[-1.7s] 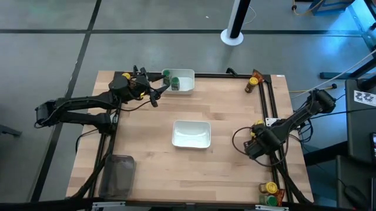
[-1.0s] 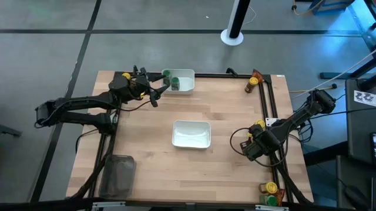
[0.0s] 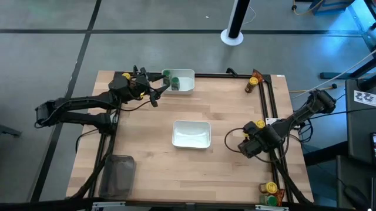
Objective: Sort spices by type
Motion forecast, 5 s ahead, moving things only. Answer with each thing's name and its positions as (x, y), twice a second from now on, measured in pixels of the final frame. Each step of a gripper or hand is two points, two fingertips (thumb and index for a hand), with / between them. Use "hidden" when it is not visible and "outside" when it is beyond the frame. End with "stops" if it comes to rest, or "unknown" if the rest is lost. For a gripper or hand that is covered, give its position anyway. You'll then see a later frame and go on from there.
green-lidded spice jar: (245, 144) (234, 126) (223, 108) (210, 93) (199, 82) (192, 77) (189, 75) (187, 76) stops
hand on the right: outside outside outside outside outside (204, 210)/(215, 205) (201, 209)/(213, 204) (199, 209)/(211, 203) (198, 209)/(209, 203) stops
robot's left gripper: (166, 76)/(169, 86) (166, 76)/(169, 86) (166, 76)/(169, 86) (166, 76)/(170, 86) (166, 76)/(170, 86) (166, 76)/(170, 86) (165, 73)/(170, 82) (169, 66)/(175, 73) (175, 67)/(180, 75) stops
robot's right gripper: (246, 142)/(253, 138) (234, 125)/(240, 119) (223, 108)/(228, 102) (210, 92)/(215, 85) (199, 82)/(203, 74) (191, 75)/(195, 68) (189, 74)/(193, 67) (189, 77)/(192, 70) (188, 76)/(191, 69) stops

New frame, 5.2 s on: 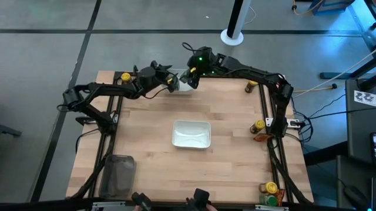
hand on the right: (195, 209)/(207, 205) (193, 209)/(204, 203) (192, 204)/(203, 198) (192, 199)/(203, 193) (192, 195)/(203, 188) (191, 193)/(203, 186) (190, 193)/(204, 184) (187, 198)/(202, 188) (189, 206)/(206, 198) outside outside
robot's right gripper: (186, 76)/(190, 70) (183, 74)/(186, 67) (183, 72)/(186, 66) (183, 76)/(187, 69) (185, 75)/(189, 69) (184, 79)/(187, 72) (183, 78)/(188, 70) (180, 76)/(186, 65) (187, 81)/(192, 68) (205, 98)/(210, 84) (214, 121)/(218, 105)

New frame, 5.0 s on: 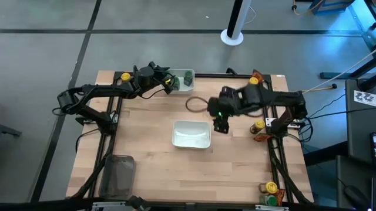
yellow-lidded spice jar: (257, 127) (257, 127) (257, 127) hidden hidden hidden hidden hidden hidden (218, 115) (205, 114)
robot's left gripper: (170, 69)/(175, 76) (175, 72)/(179, 80) (175, 71)/(179, 79) (175, 71)/(179, 79) (175, 71)/(180, 79) (175, 71)/(179, 79) (175, 71)/(179, 79) (175, 71)/(179, 79) (177, 74)/(181, 82) (187, 92)/(188, 101) (190, 106)/(190, 109)
robot's right gripper: (214, 121)/(218, 105) (232, 125)/(238, 111) (252, 121)/(262, 112) (254, 126)/(264, 118) (253, 127)/(265, 120) (254, 127)/(265, 121) (250, 131)/(260, 124) (249, 129)/(256, 123) (237, 121)/(243, 114) (223, 118)/(228, 110) (208, 118)/(211, 109)

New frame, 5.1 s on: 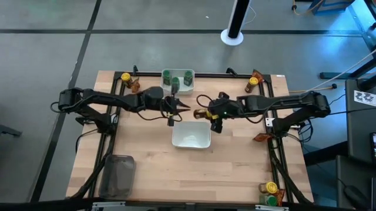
yellow-lidded spice jar: (202, 114) (197, 111) (196, 112) (198, 120) (202, 129) stops
robot's left gripper: (190, 108)/(190, 110) (189, 111)/(189, 111) (189, 112)/(189, 113) (188, 113)/(188, 114) (183, 111)/(183, 111) (183, 111)/(183, 111) (183, 111)/(183, 111) (183, 111)/(183, 111) (183, 111)/(183, 111) (184, 110)/(184, 110) (184, 102)/(185, 104)
robot's right gripper: (206, 118)/(209, 108) (200, 116)/(202, 106) (195, 115)/(197, 105) (197, 123)/(198, 114) (200, 134)/(200, 125) (199, 136)/(200, 126) (199, 135)/(200, 126) (198, 136)/(200, 123) (198, 132)/(199, 116) (210, 118)/(213, 102) (209, 97)/(214, 81)

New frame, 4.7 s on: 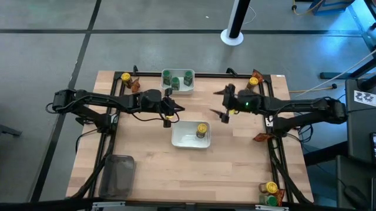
robot's left gripper: (185, 109)/(185, 110) (179, 91)/(181, 97) (150, 59)/(159, 66) (130, 57)/(141, 61) (124, 56)/(134, 60) (122, 66)/(132, 71) (122, 72)/(131, 77) (123, 74)/(132, 79) (125, 75)/(134, 81) (127, 76)/(135, 81) (124, 75)/(133, 79)
robot's right gripper: (210, 109)/(213, 93) (210, 92)/(215, 77) stops

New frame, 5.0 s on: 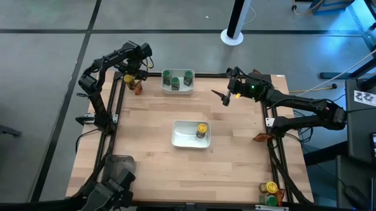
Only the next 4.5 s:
yellow-lidded spice jar: (130, 82) (131, 82) (133, 83) (135, 84) (135, 83) (136, 82) (142, 80) hidden hidden (194, 97)
brown wrapped snack bar: (137, 87) (138, 88) (139, 89) (139, 91) (142, 94) (146, 97) stops
robot's left gripper: (124, 75)/(133, 79) (124, 77)/(133, 81) (129, 79)/(138, 83) (129, 83)/(138, 87) (131, 81)/(139, 86) (132, 82)/(138, 86) (137, 75)/(143, 80) (157, 82)/(162, 88) (178, 91)/(180, 98) (191, 93)/(193, 102)
robot's right gripper: (211, 90)/(217, 75) (211, 90)/(217, 75) (211, 90)/(217, 75) (211, 90)/(217, 75) (211, 90)/(217, 75) (211, 90)/(217, 75) (211, 90)/(217, 75) (211, 92)/(215, 76) (210, 97)/(211, 83) (208, 97)/(208, 94)

